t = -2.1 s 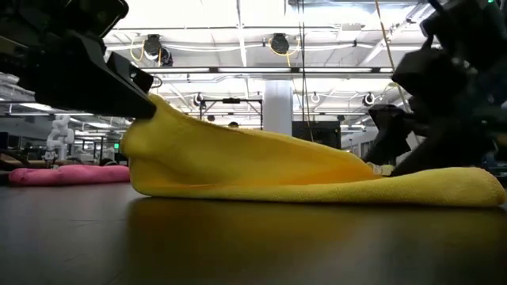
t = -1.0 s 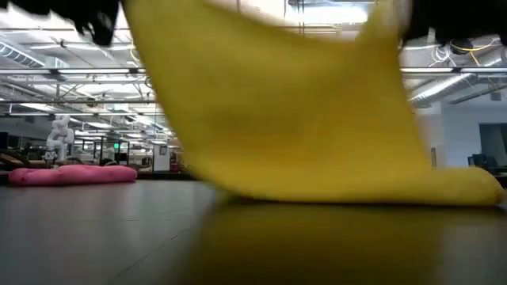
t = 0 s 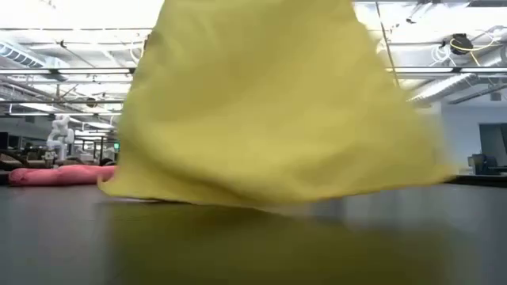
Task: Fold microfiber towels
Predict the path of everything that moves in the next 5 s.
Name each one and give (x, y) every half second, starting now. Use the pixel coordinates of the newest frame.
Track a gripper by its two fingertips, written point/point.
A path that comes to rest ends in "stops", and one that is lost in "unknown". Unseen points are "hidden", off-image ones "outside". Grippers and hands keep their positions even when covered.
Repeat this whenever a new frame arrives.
yellow microfiber towel: (269, 107) (255, 83) (260, 106) (303, 143) (319, 154) (316, 150) (311, 144) (325, 120) (321, 160) (312, 173) (311, 178)
left gripper: outside outside outside (197, 49)/(200, 43) (213, 64)/(216, 57) (213, 52)/(216, 45) (208, 32)/(212, 25) outside (212, 72)/(215, 66) (213, 109)/(216, 103) (204, 122)/(206, 116)
right gripper: outside outside outside (432, 60)/(424, 45) (433, 70)/(430, 58) (414, 70)/(413, 61) (390, 66)/(389, 60) outside (453, 94)/(452, 87) (417, 139)/(417, 133) (403, 153)/(403, 148)

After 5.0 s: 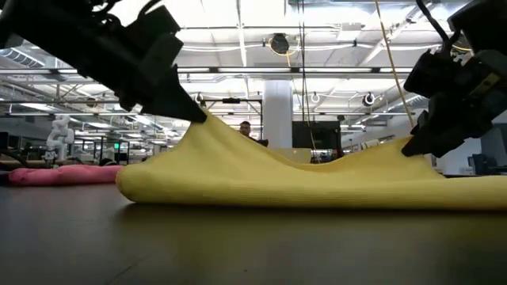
yellow microfiber towel: (311, 178) (313, 179) (317, 187) (317, 188) (320, 189) (325, 191) (325, 191) (322, 191) (322, 191) (308, 193) (310, 195)
left gripper: (204, 122)/(206, 116) (203, 127)/(205, 122) (202, 158)/(205, 153) (220, 164)/(198, 162) (218, 172)/(190, 170) (203, 159)/(187, 156) (231, 174)/(208, 173) (219, 180)/(201, 177) (208, 177)/(190, 175) (209, 140)/(202, 139) (189, 161)/(184, 159)
right gripper: (403, 153)/(403, 148) (409, 165)/(409, 160) (401, 165)/(399, 160) (388, 156)/(391, 149) (385, 164)/(386, 156) (377, 168)/(380, 163) (355, 164)/(354, 158) (344, 178)/(339, 172) (370, 180)/(368, 174) (376, 153)/(380, 144) (402, 170)/(399, 163)

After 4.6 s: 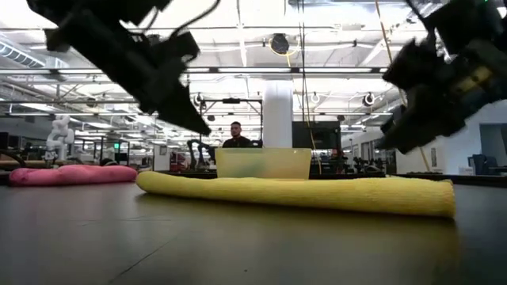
yellow microfiber towel: (305, 194) (311, 195) (322, 199) (320, 203) (306, 204) (288, 204) (230, 201) (215, 198) (212, 197) stops
left gripper: (209, 133)/(204, 131) (184, 167)/(178, 165) (189, 165)/(184, 163) (196, 175)/(191, 173) (205, 148)/(205, 145) (202, 179)/(198, 176) (191, 153)/(195, 149) (167, 173)/(172, 169) (131, 113)/(136, 105) (77, 176)/(126, 150) (58, 221)/(111, 193)
right gripper: (377, 147)/(383, 138) (408, 176)/(404, 169) (401, 178)/(396, 171) (405, 189)/(397, 182) (369, 165)/(363, 158) (315, 174)/(311, 169) (298, 151)/(295, 146) (302, 179)/(293, 175) (361, 165)/(326, 160) (374, 195)/(333, 178) (373, 203)/(342, 186)

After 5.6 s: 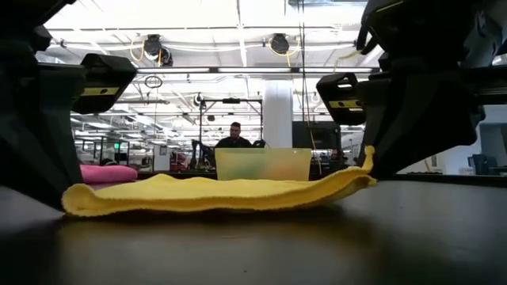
yellow microfiber towel: (218, 194) (216, 197) (215, 199) (227, 180) (247, 119) (237, 157) (248, 122) (249, 116) (234, 160) (230, 172) (233, 177)
left gripper: (68, 212)/(81, 202) (44, 227)/(102, 200) (35, 233)/(112, 199) (77, 174)/(88, 162) (105, 46)/(112, 32) (155, 111)/(160, 105) (146, 57)/(153, 49) (147, 47)/(154, 39) (171, 117)/(176, 114) (166, 146)/(171, 143) (162, 163)/(168, 159)
right gripper: (377, 178)/(364, 172) (379, 180)/(367, 173) (383, 182)/(372, 173) (395, 161)/(385, 149) (388, 89)/(382, 72) (305, 129)/(302, 123) (360, 72)/(356, 61) (372, 61)/(367, 49) (303, 130)/(300, 124) (293, 155)/(289, 150) (296, 164)/(292, 159)

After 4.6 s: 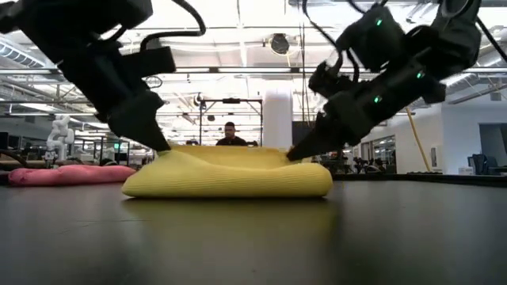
yellow microfiber towel: (230, 174) (233, 178) (237, 182) (255, 185) (285, 185) (298, 184) (305, 186) (312, 188) (306, 190) (289, 190) (273, 191)
left gripper: (165, 152)/(170, 149) (161, 166)/(168, 162) (158, 179)/(165, 175) (165, 172)/(173, 165) (190, 158)/(197, 152) (190, 165)/(196, 160) (191, 156)/(196, 149) (192, 146)/(196, 138) (201, 145)/(205, 136) (215, 148)/(220, 140) (229, 151)/(235, 145)
right gripper: (291, 160)/(287, 155) (298, 165)/(294, 160) (305, 169)/(300, 165) (318, 167)/(314, 161) (321, 159)/(318, 154) (330, 175)/(324, 169) (334, 173)/(328, 166) (337, 170)/(332, 163) (343, 171)/(337, 164) (348, 173)/(342, 166) (354, 175)/(348, 169)

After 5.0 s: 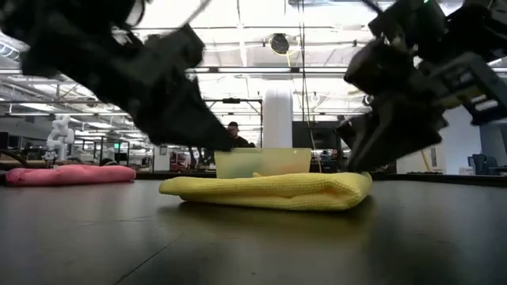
yellow microfiber towel: (273, 191) (292, 189) (290, 186) (275, 182) (269, 181) (268, 183) (268, 184) (267, 177) (266, 164) (268, 150) (273, 136)
left gripper: (229, 151)/(235, 145) (241, 148)/(245, 136) (230, 157)/(236, 146) (203, 176)/(215, 167) (204, 170)/(215, 162) (222, 149)/(231, 141) (241, 127)/(247, 119) (254, 115)/(259, 107) (263, 110)/(268, 101) (250, 113)/(237, 98) (222, 121)/(178, 97)
right gripper: (354, 175)/(348, 169) (337, 159)/(331, 153) (339, 164)/(332, 156) (355, 184)/(346, 172) (369, 192)/(352, 175) (381, 192)/(354, 169) (393, 192)/(356, 162) (367, 162)/(338, 137) (315, 110)/(307, 98) (303, 81)/(302, 74) (316, 66)/(315, 59)

